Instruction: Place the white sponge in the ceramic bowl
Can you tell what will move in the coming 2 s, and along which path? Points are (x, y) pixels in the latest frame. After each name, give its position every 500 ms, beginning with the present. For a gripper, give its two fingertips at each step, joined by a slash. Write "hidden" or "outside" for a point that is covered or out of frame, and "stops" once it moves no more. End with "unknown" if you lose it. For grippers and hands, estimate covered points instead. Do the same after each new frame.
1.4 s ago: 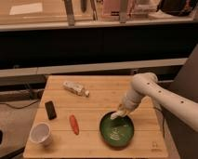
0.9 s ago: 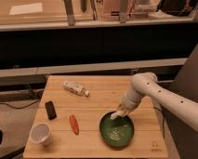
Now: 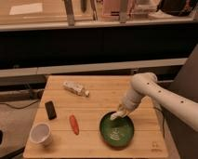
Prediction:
white sponge: (117, 115) (115, 118) (113, 120) (112, 122) (112, 122)
robot's right gripper: (121, 115)/(120, 114) (120, 117)/(119, 116) (118, 121)/(117, 119) (120, 128)/(112, 116) (123, 131)/(110, 112)

